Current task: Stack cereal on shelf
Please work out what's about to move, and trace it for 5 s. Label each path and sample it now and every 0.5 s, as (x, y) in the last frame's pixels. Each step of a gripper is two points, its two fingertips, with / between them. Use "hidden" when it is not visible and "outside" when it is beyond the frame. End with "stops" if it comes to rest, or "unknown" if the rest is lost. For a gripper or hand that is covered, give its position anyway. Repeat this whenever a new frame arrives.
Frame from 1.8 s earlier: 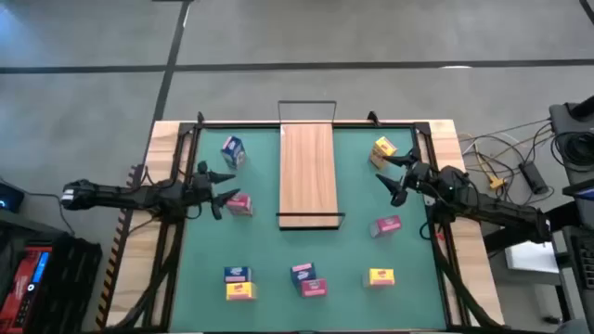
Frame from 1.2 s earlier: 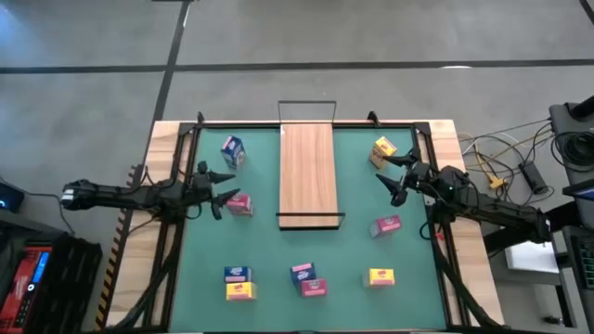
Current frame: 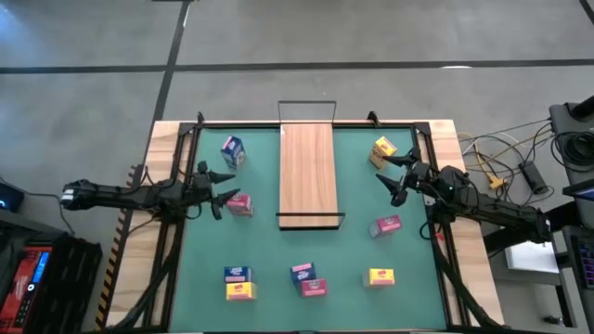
robot's right gripper: (371, 176)/(377, 160) (371, 176)/(377, 160) (371, 176)/(377, 160) (372, 174)/(378, 159) (377, 161)/(385, 152) (377, 153)/(387, 143) (370, 153)/(383, 144) (378, 150)/(393, 142) (378, 150)/(394, 141) (373, 155)/(390, 144) (374, 157)/(387, 149)

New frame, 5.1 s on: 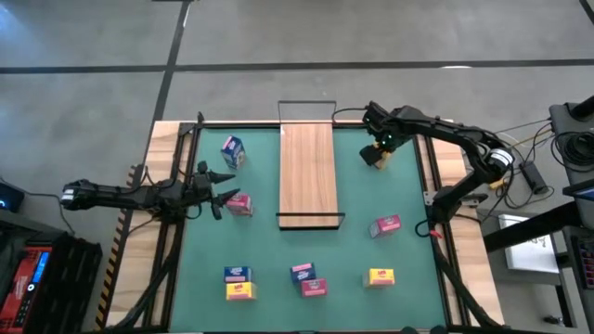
yellow cereal box: (382, 154) (376, 155) (366, 152) (347, 147) (327, 144) (311, 138) (309, 133) stops
robot's right gripper: (374, 157)/(385, 149) (373, 156)/(380, 152) (360, 147)/(370, 146) (341, 144)/(351, 144) (321, 139)/(330, 140) (305, 135)/(314, 135) (304, 128)/(313, 128) (304, 129)/(314, 129) (302, 129)/(313, 128) (295, 133)/(314, 132) (308, 149)/(329, 146)

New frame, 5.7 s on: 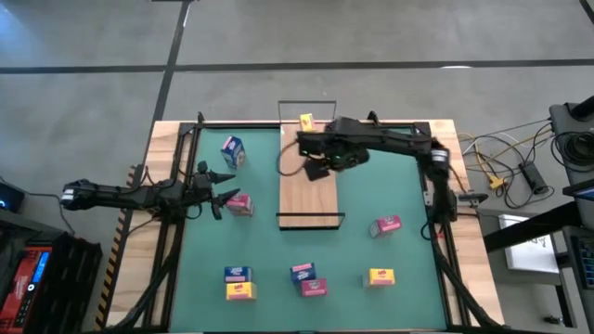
yellow cereal box: (379, 277) (379, 277) (379, 277) (379, 277) (379, 277) (379, 277) (379, 277) (377, 269) (368, 230) (363, 191) (358, 165)
robot's right gripper: (329, 173)/(342, 168) (366, 200)/(376, 191) (382, 242)/(382, 224) (391, 280)/(384, 262) (382, 286)/(377, 267) (377, 286)/(374, 268) (375, 283)/(373, 270) (375, 277)/(374, 266) (369, 238)/(370, 227) (361, 198)/(367, 189) (357, 157)/(365, 155)

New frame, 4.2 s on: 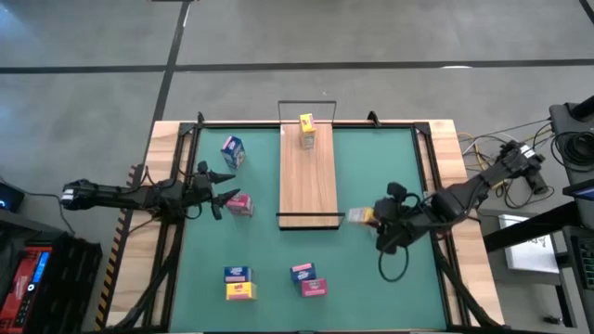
yellow cereal box: (363, 216) (364, 174) (353, 158) (344, 146) (335, 139) (326, 133) stops
robot's right gripper: (366, 222)/(368, 212) (362, 176)/(370, 170) (353, 151)/(362, 151) (342, 137)/(351, 138) (332, 136)/(342, 136) (321, 127)/(331, 127) (317, 123)/(326, 123) (317, 124)/(327, 124) (317, 118)/(336, 118) (335, 139)/(356, 138) (359, 171)/(380, 168)

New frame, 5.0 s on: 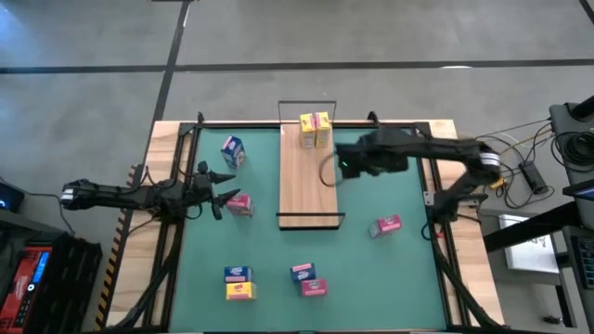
pink cereal box: (385, 226) (385, 226) (385, 226) (385, 226) (385, 226) (384, 225) (381, 221) (375, 209) (373, 200) (357, 186) (338, 176)
robot's right gripper: (359, 171)/(380, 168) (380, 213)/(391, 196) (388, 221)/(390, 199) (388, 228)/(386, 205) (389, 235)/(385, 211) (381, 235)/(379, 213) (378, 229)/(379, 218) (371, 205)/(380, 202) (369, 191)/(377, 190) (351, 180)/(359, 180) (329, 170)/(338, 170)

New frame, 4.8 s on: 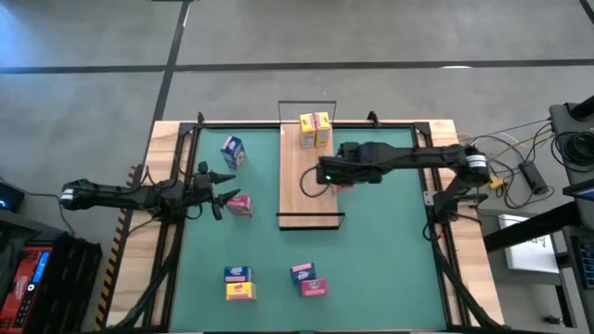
pink cereal box: (344, 179) (328, 171) (315, 164) (313, 161) (311, 158) stops
robot's right gripper: (336, 174)/(345, 174) (321, 163)/(330, 162) (310, 156)/(318, 156) (307, 151)/(315, 151) (307, 149)/(315, 149) (303, 148)/(316, 148) (301, 151)/(318, 150) (311, 156)/(329, 154) (312, 179)/(329, 172) (316, 211)/(332, 203) (326, 240)/(340, 230)

